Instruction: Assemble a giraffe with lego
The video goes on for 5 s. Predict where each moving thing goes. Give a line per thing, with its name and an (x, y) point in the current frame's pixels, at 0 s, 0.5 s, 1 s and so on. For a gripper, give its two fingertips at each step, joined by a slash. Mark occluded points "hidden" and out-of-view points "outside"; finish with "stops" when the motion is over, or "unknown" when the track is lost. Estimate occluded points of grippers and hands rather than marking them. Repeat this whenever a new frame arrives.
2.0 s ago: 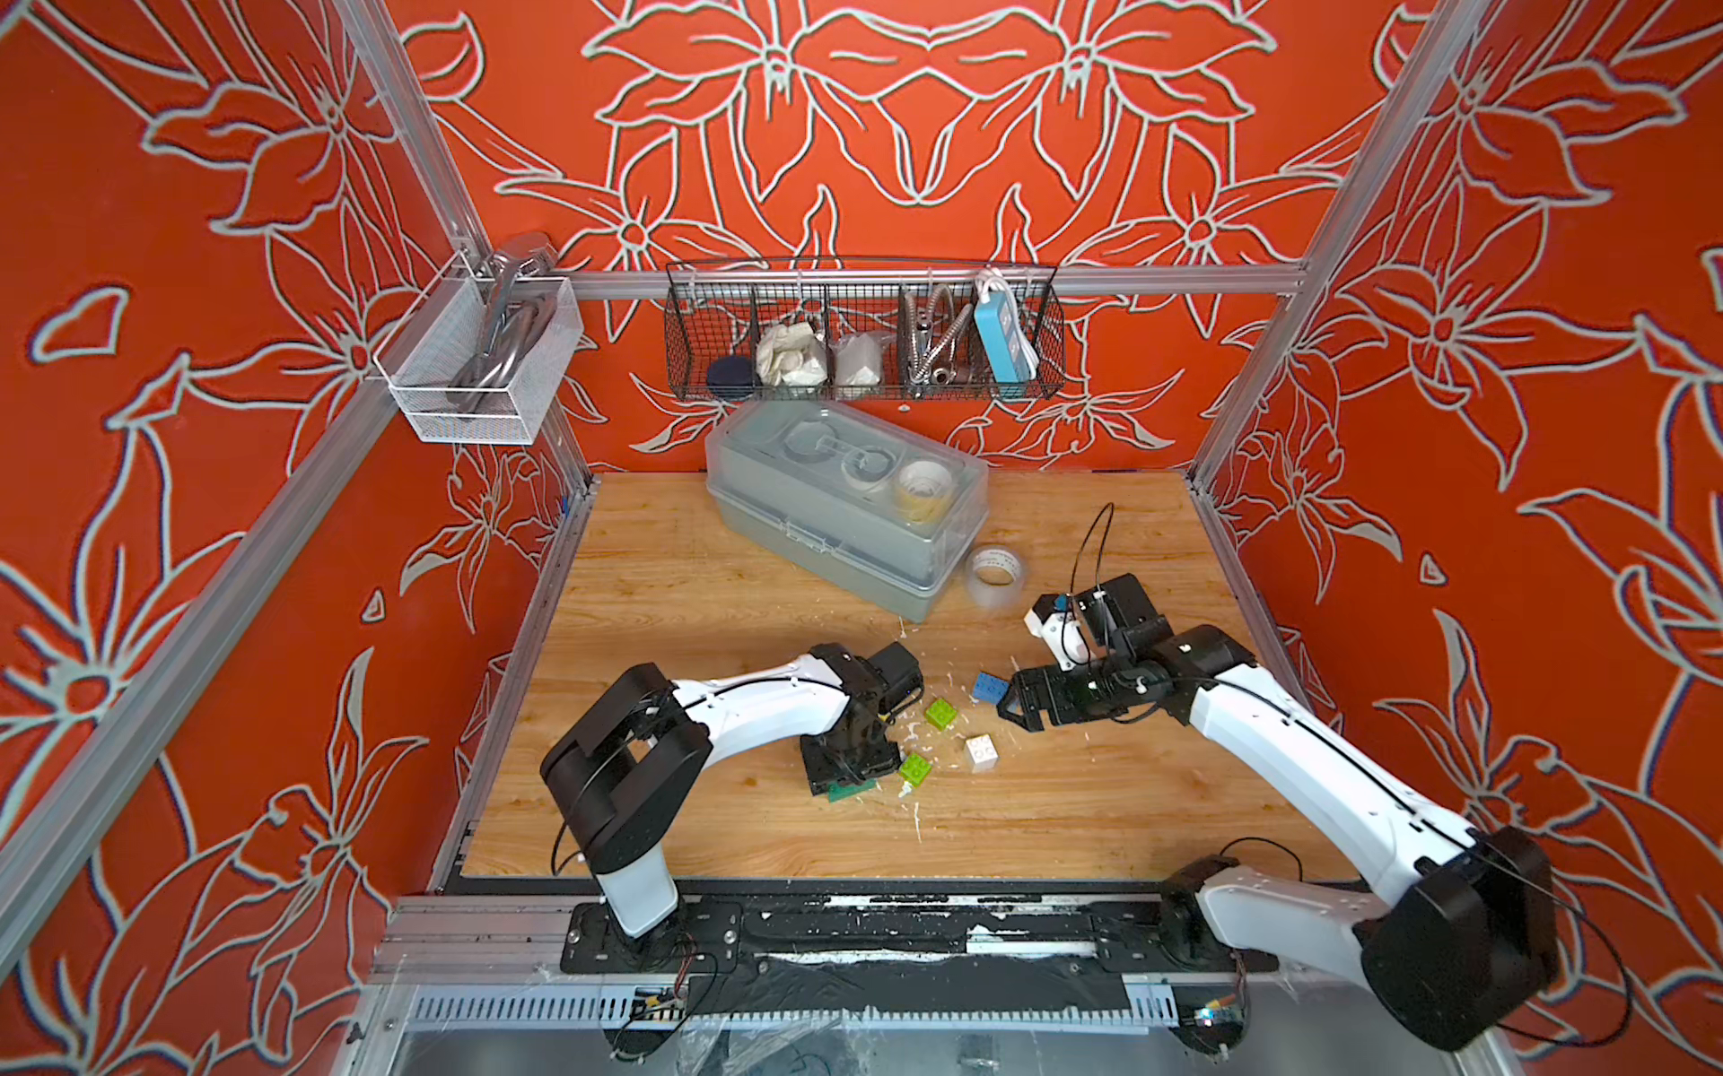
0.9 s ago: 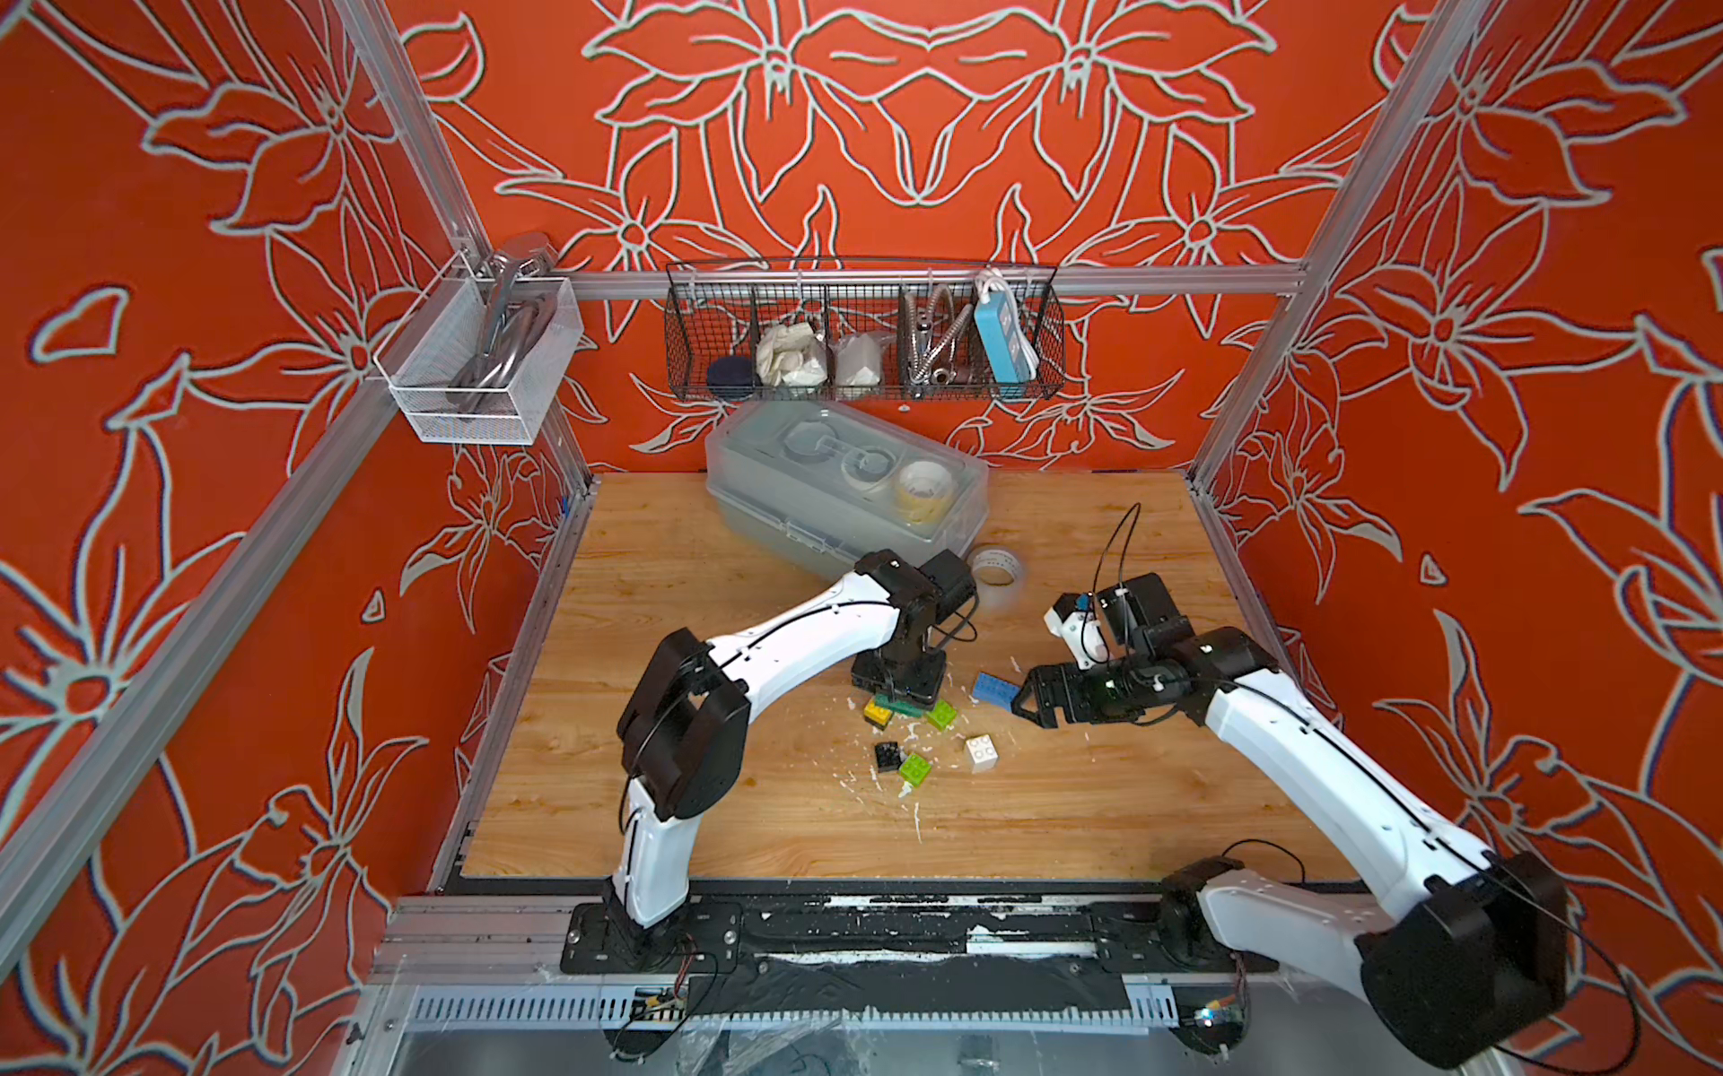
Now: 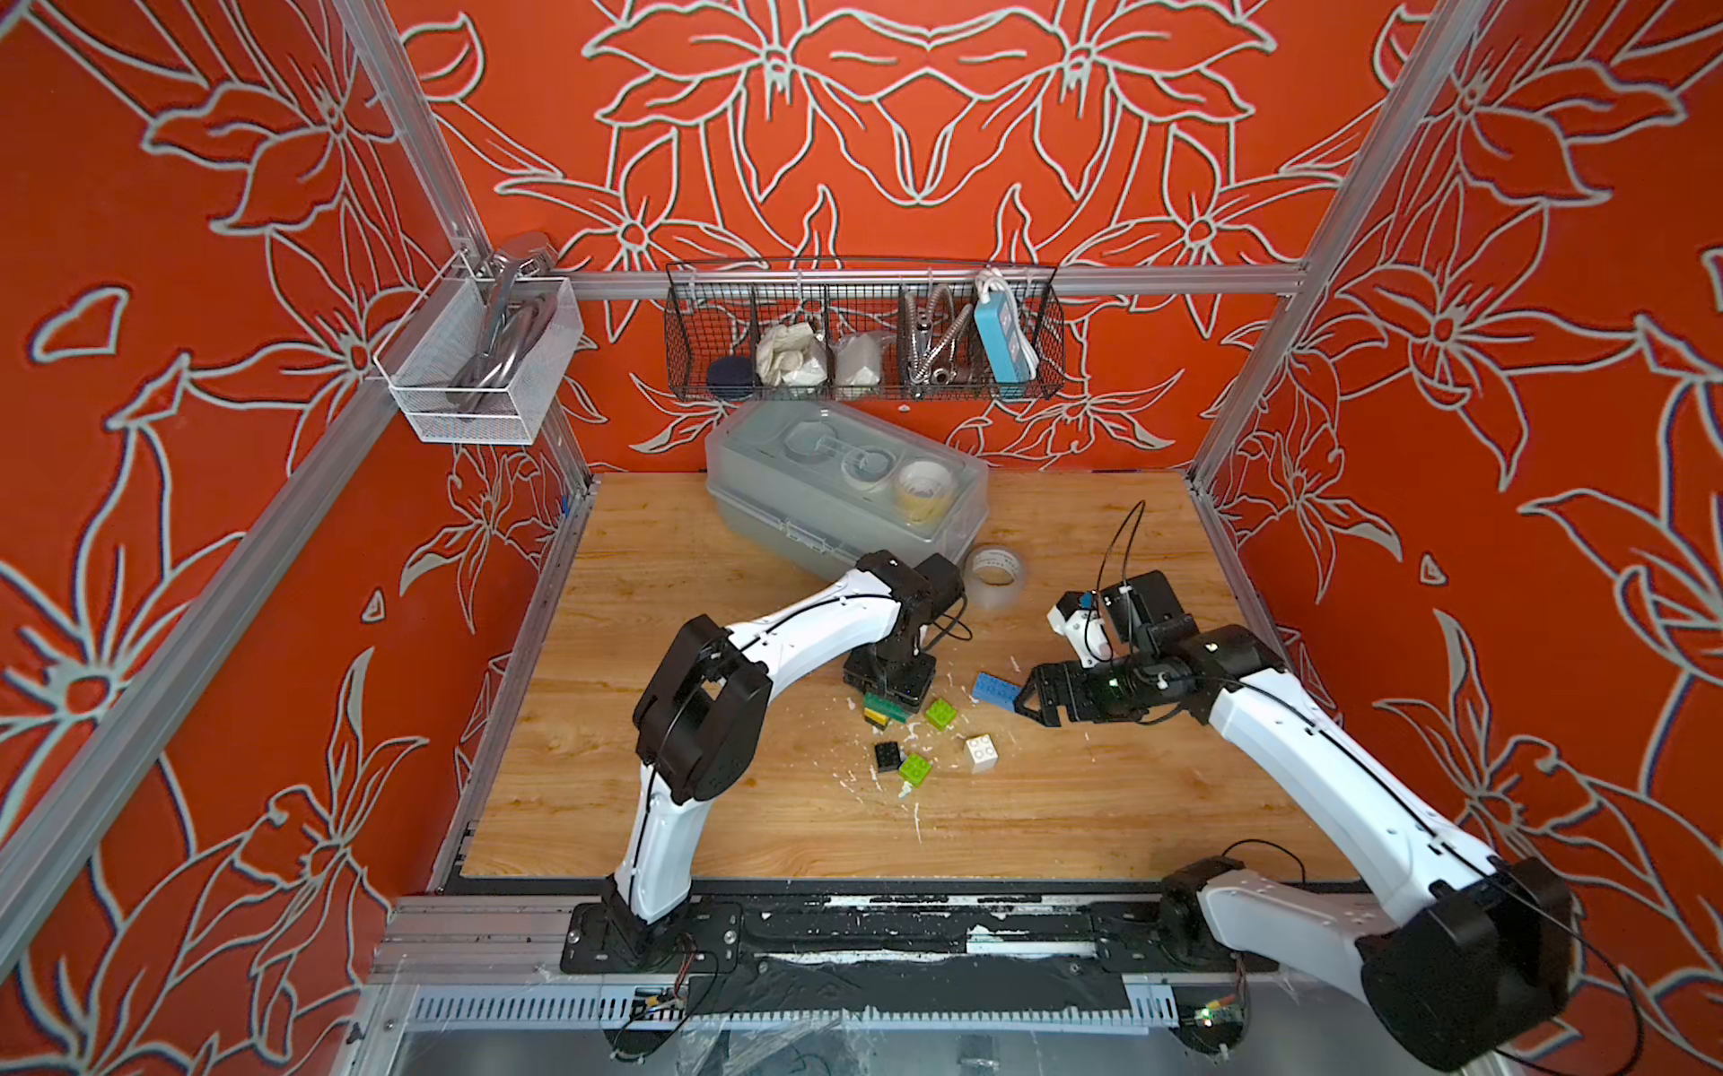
long dark green lego brick: (886, 707) (886, 709) (886, 710) (887, 708) (889, 705) (890, 707) (915, 726) (939, 742) (950, 748) stops
yellow lego brick: (878, 716) (878, 716) (878, 716) (878, 716) (878, 716) (880, 718) (905, 736) (926, 753) (940, 759) stops
robot's left gripper: (872, 694)/(910, 710) (874, 697)/(912, 713) (871, 696)/(910, 713) (869, 696)/(911, 709) (873, 696)/(914, 709) (876, 698)/(918, 711) (879, 700)/(919, 712) (880, 702)/(921, 713) (886, 712)/(928, 720) (927, 739)/(972, 743) (933, 748)/(979, 748)
robot's right gripper: (1017, 705)/(1071, 703) (1017, 705)/(1071, 703) (1018, 705)/(1072, 702) (1018, 703)/(1072, 702) (1017, 700)/(1071, 699) (1019, 698)/(1073, 697) (1020, 696)/(1073, 696) (1020, 696)/(1073, 696) (1022, 691)/(1073, 694) (1037, 683)/(1086, 697) (1051, 671)/(1100, 688)

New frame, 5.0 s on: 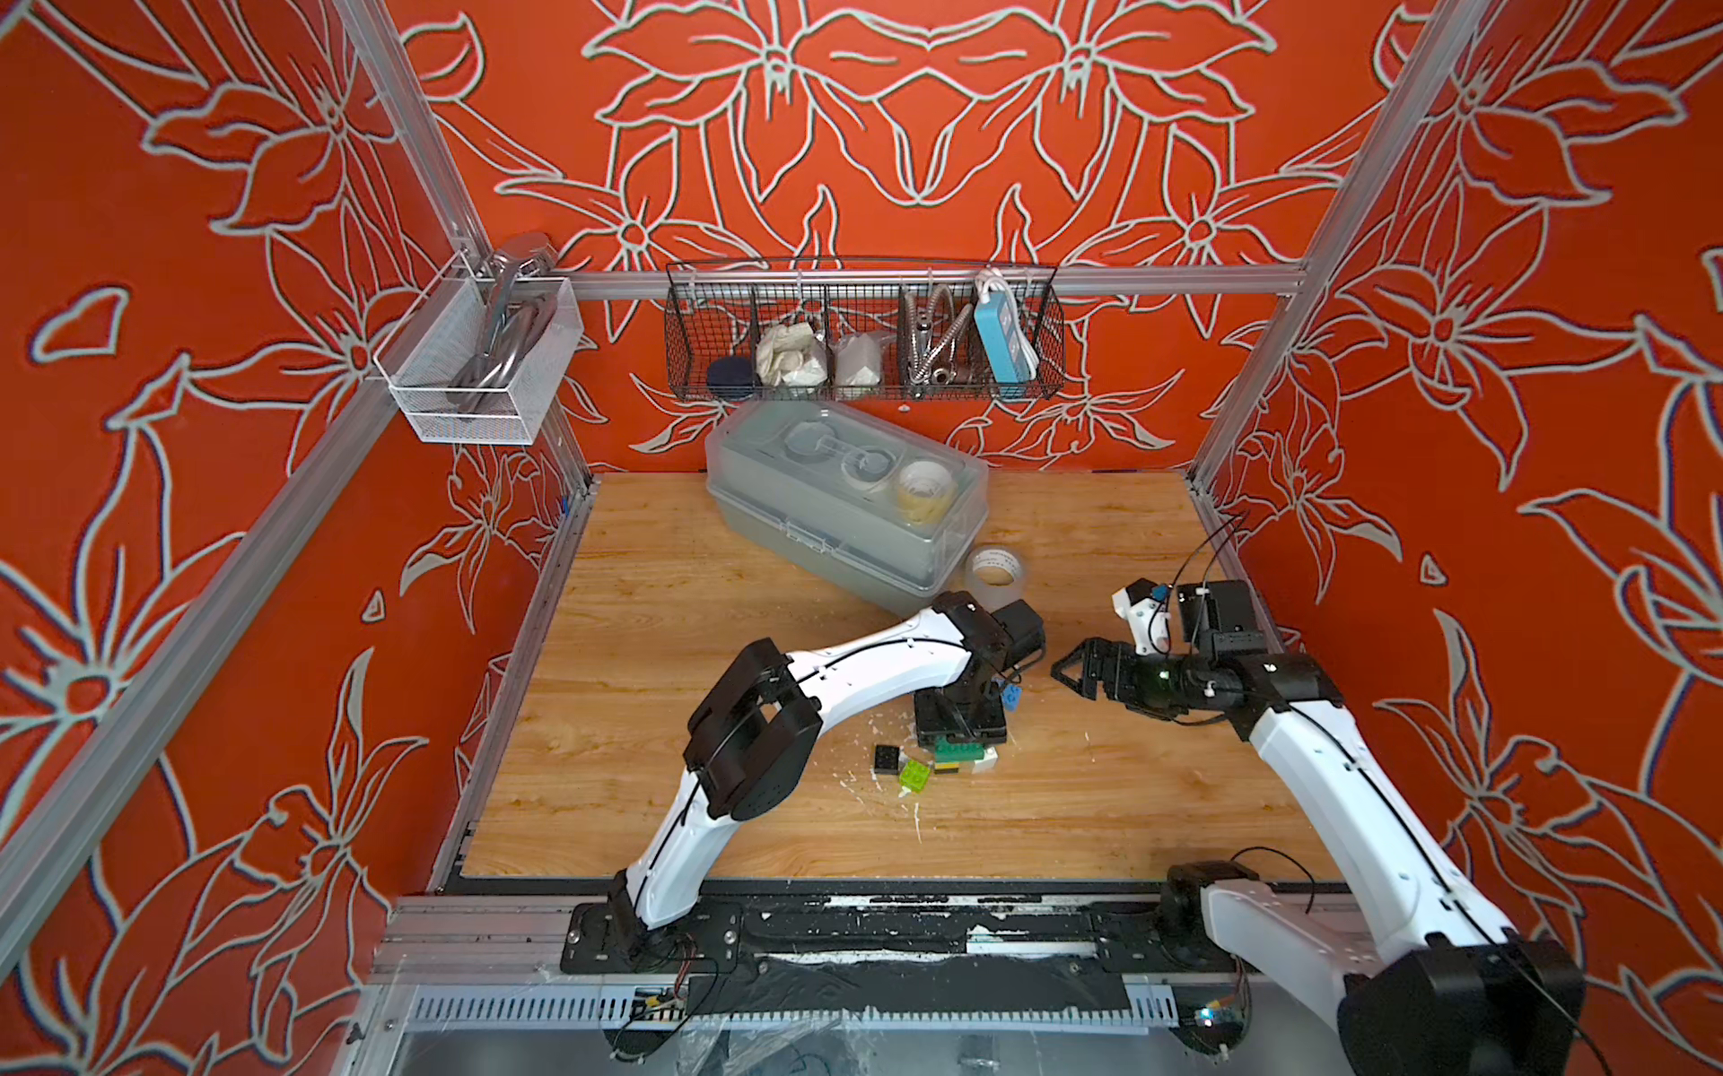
long dark green lego brick: (959, 751) (961, 753) (961, 753) (964, 753) (963, 755) (959, 759) (956, 756) (942, 753) (916, 726) stops
yellow lego brick: (945, 764) (948, 767) (948, 767) (950, 767) (948, 767) (942, 769) (942, 769) (931, 764) (906, 739) stops
white lego brick: (983, 753) (983, 756) (983, 759) (983, 759) (981, 759) (977, 761) (977, 761) (966, 761) (941, 737) stops
robot's left gripper: (933, 748)/(979, 748) (938, 749)/(983, 746) (939, 751)/(984, 749) (938, 756)/(981, 752) (938, 758)/(981, 752) (933, 759)/(976, 754) (935, 759)/(978, 753) (921, 748)/(965, 749) (893, 721)/(936, 721) (884, 717)/(934, 720) (879, 713)/(934, 716)

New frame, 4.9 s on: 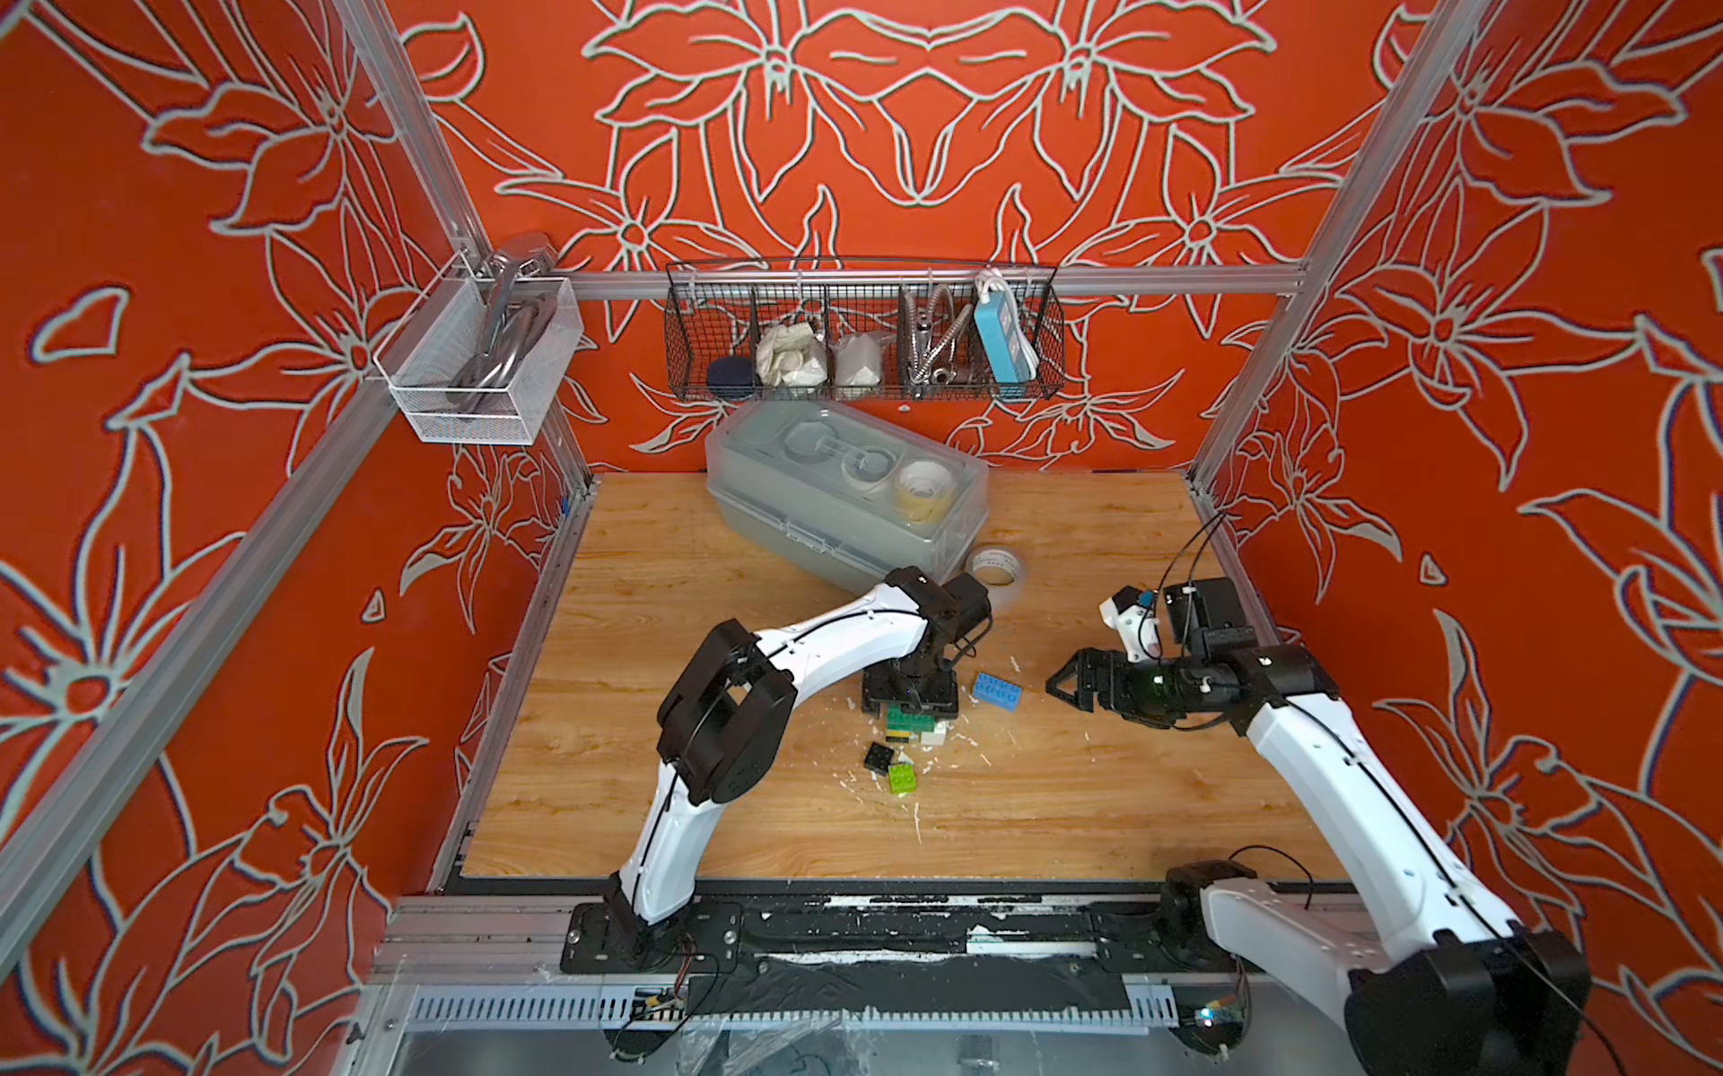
black lego brick: (878, 756) (878, 756) (878, 756) hidden hidden hidden hidden hidden hidden hidden (891, 707)
robot's left gripper: (880, 714)/(934, 717) (868, 698)/(926, 697) (827, 766)/(880, 768) (849, 754)/(896, 756) (843, 759)/(879, 761) (846, 761)/(871, 761) (840, 757)/(876, 758) (846, 756)/(879, 757) (851, 758)/(875, 759) (847, 758)/(867, 759) (885, 691)/(906, 693)

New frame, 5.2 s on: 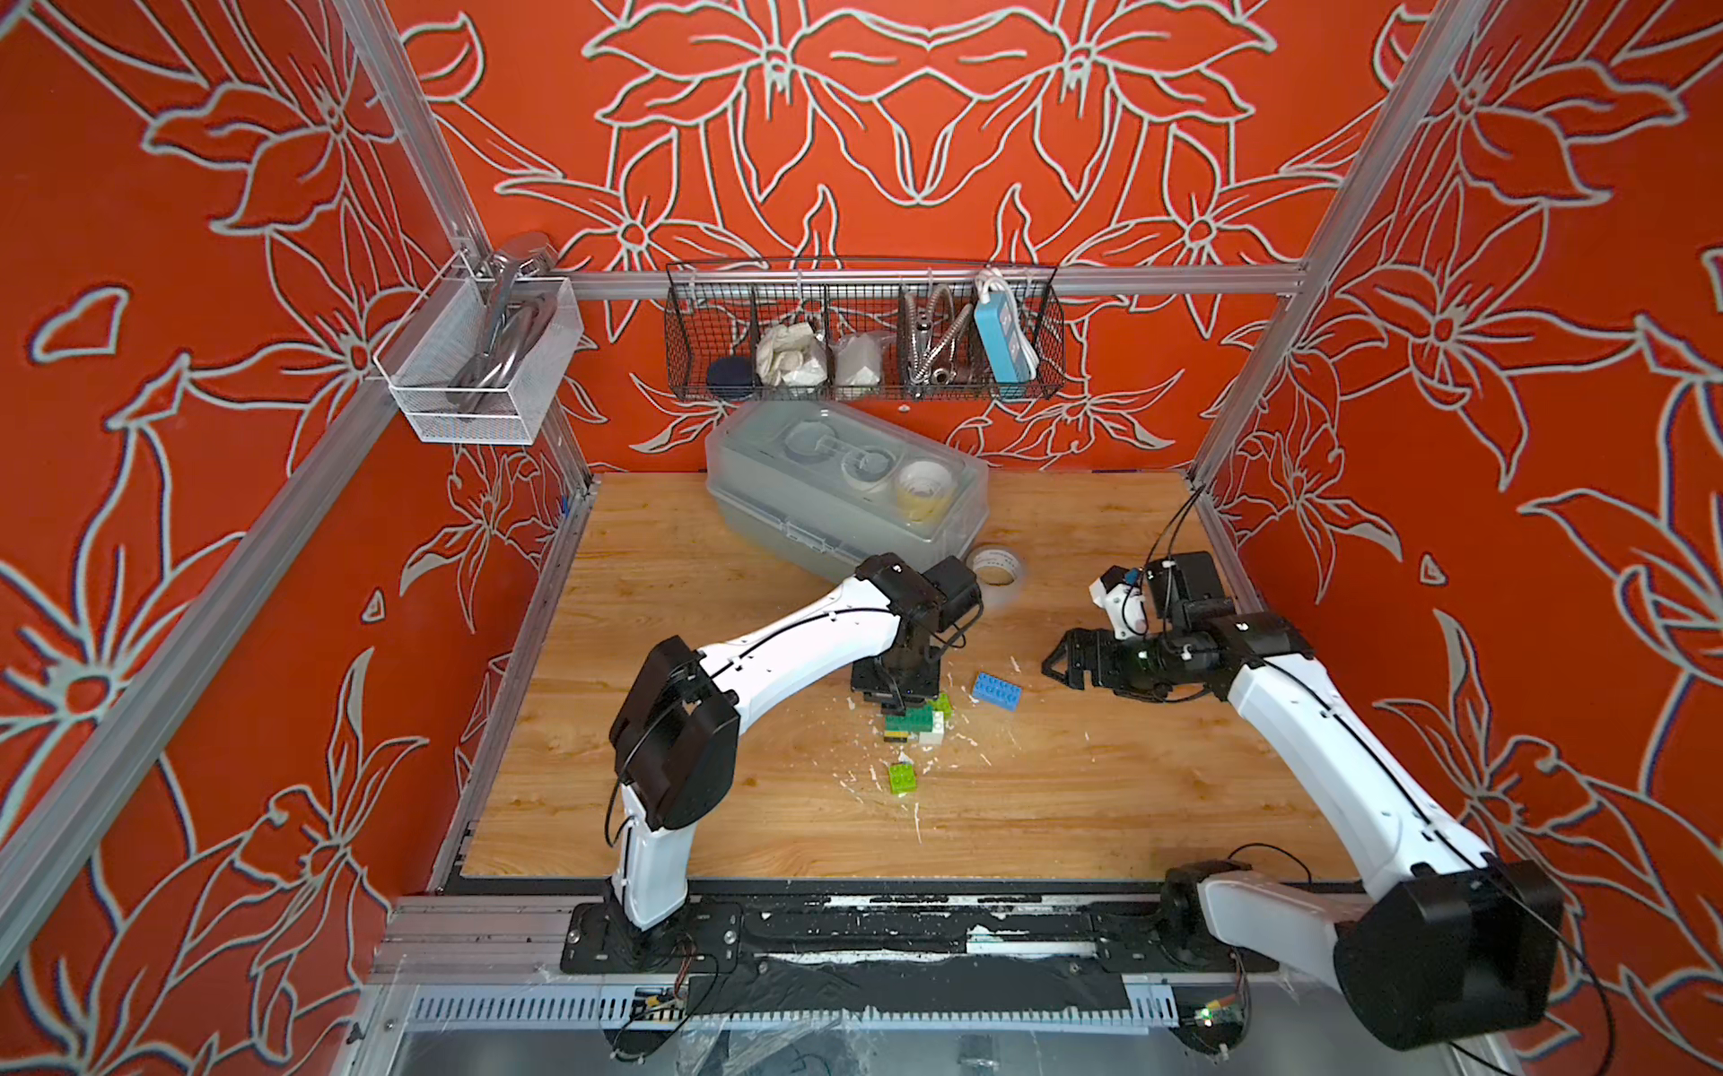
robot's left gripper: (885, 700)/(906, 702) (887, 704)/(907, 706) (889, 706)/(909, 708) (889, 707)/(909, 709) (887, 709)/(907, 711) (884, 711)/(904, 712) (861, 712)/(881, 713) (849, 718)/(881, 719) (845, 709)/(884, 709) (781, 764)/(841, 756) (764, 753)/(836, 749)
robot's right gripper: (1044, 668)/(1095, 678) (1043, 667)/(1095, 678) (1039, 667)/(1091, 677) (1038, 668)/(1089, 678) (1037, 666)/(1088, 676) (1037, 666)/(1088, 676) (1036, 668)/(1087, 677) (1027, 676)/(1080, 681) (1018, 697)/(1073, 695) (950, 708)/(1001, 700) (916, 717)/(969, 706)

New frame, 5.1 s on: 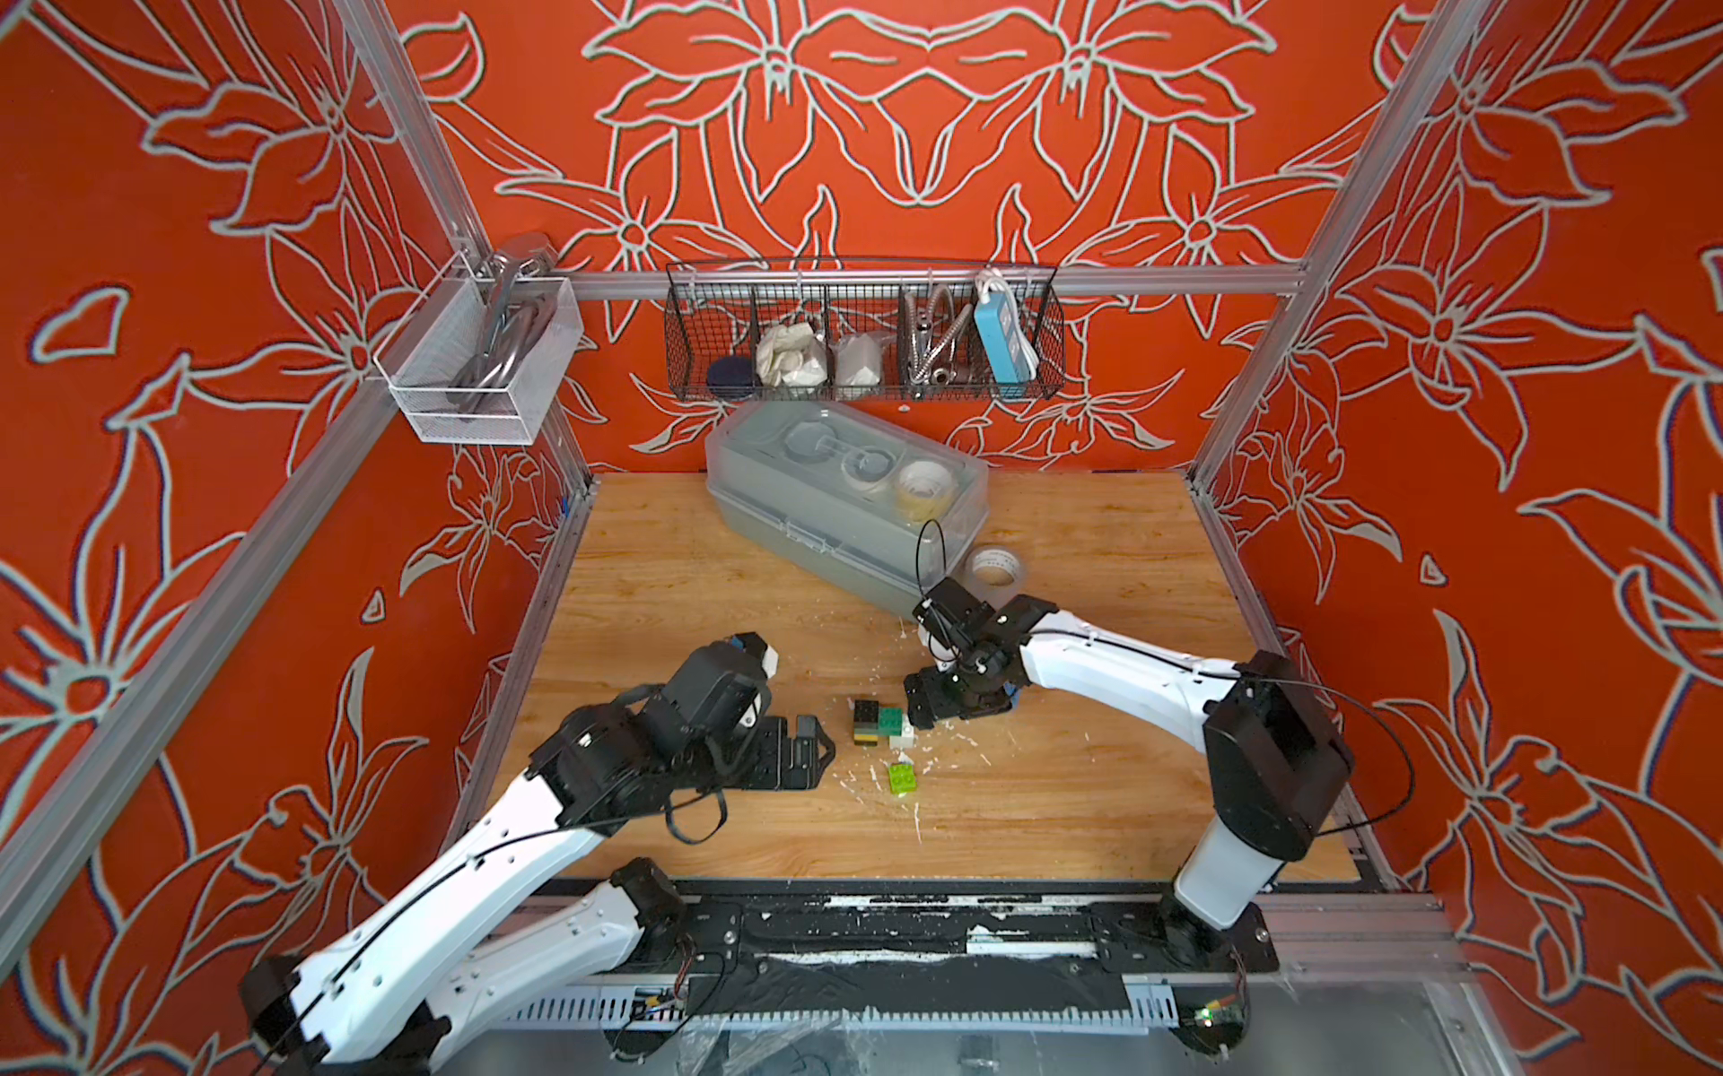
lime green lego brick: hidden (937, 705) (937, 705) (937, 705) (937, 705) (937, 705) hidden hidden (864, 705) stops
robot's right gripper: (912, 718)/(964, 708) (911, 709)/(961, 699) (921, 704)/(966, 696) (923, 710)/(958, 703) (928, 707)/(949, 703) (926, 708)/(948, 703) (877, 671)/(901, 669) (850, 693)/(874, 689) (850, 701)/(874, 698) stops

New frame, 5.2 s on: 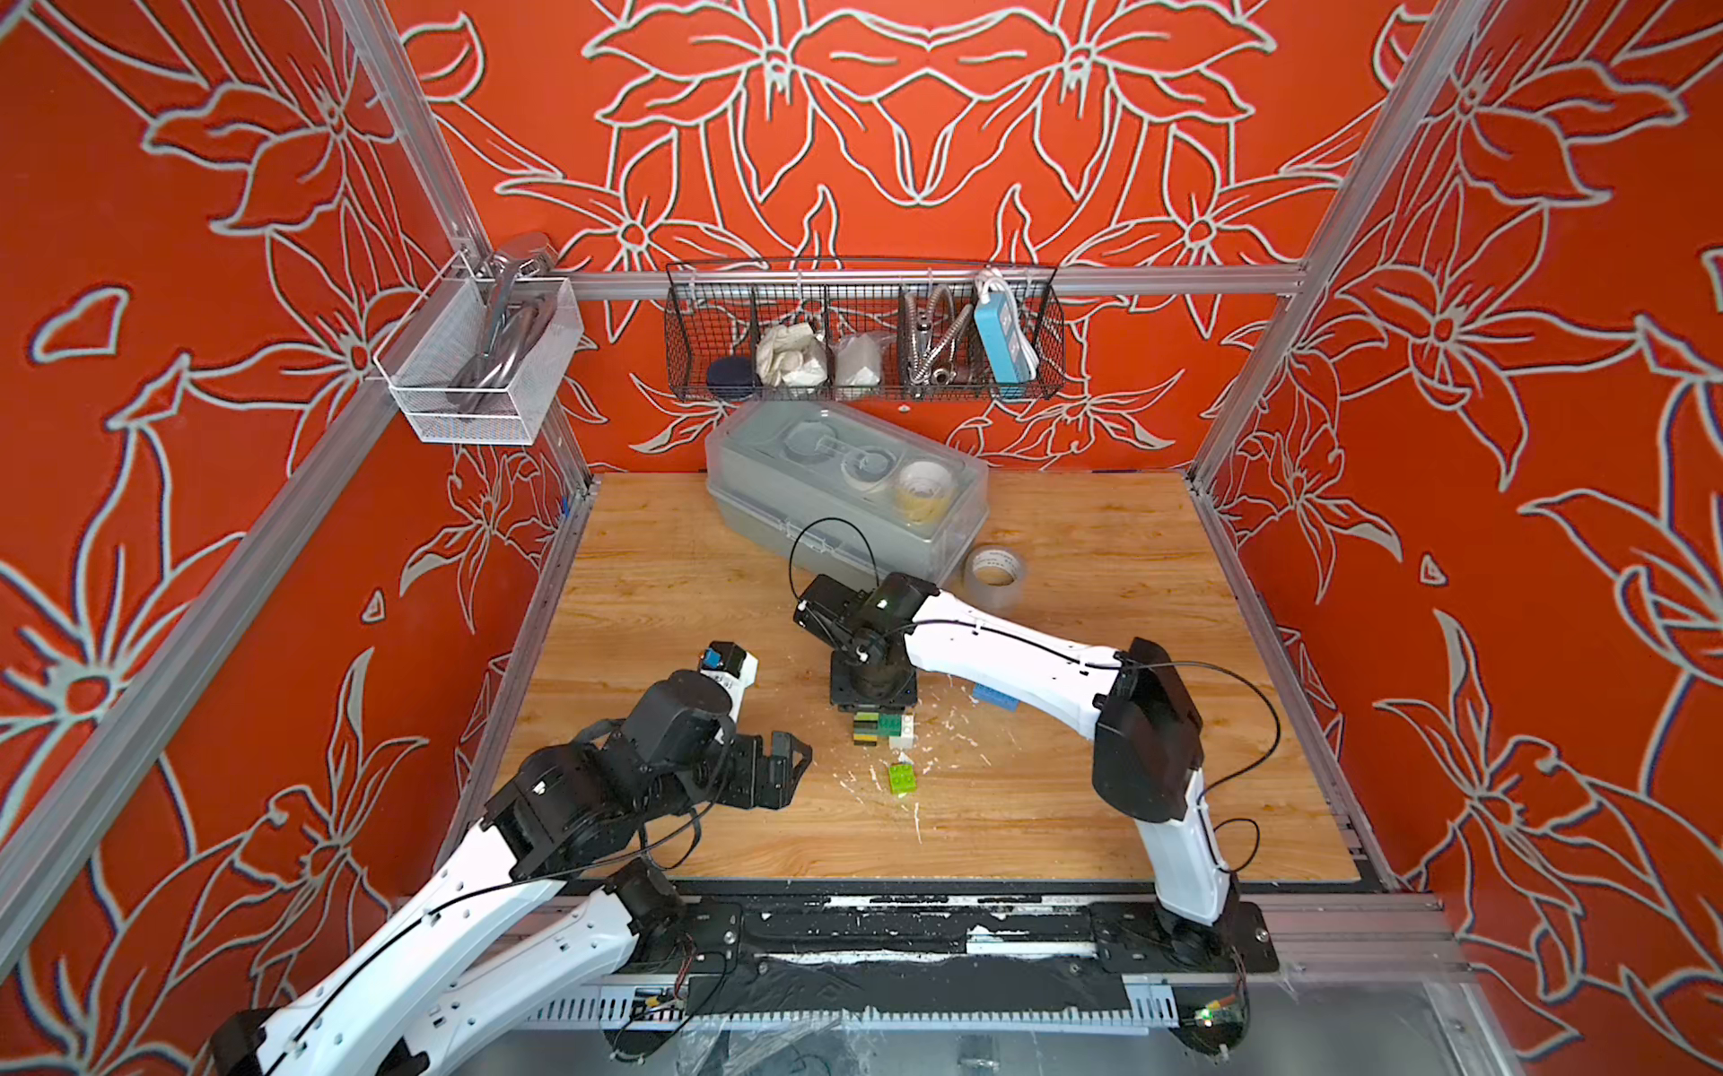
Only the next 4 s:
robot's left gripper: (741, 743)/(810, 754) (740, 743)/(808, 753) (737, 744)/(806, 755) (734, 744)/(804, 754) (731, 746)/(802, 756) (723, 750)/(795, 758) (744, 767)/(816, 759) (808, 771)/(886, 762) (879, 689)/(957, 694)
robot's right gripper: (854, 705)/(878, 706) (855, 705)/(880, 706) (855, 705)/(879, 706) (855, 706)/(879, 707) (852, 706)/(879, 706) (844, 706)/(888, 705) (920, 691)/(981, 692) (994, 694)/(1053, 703) (1034, 678)/(1092, 701)

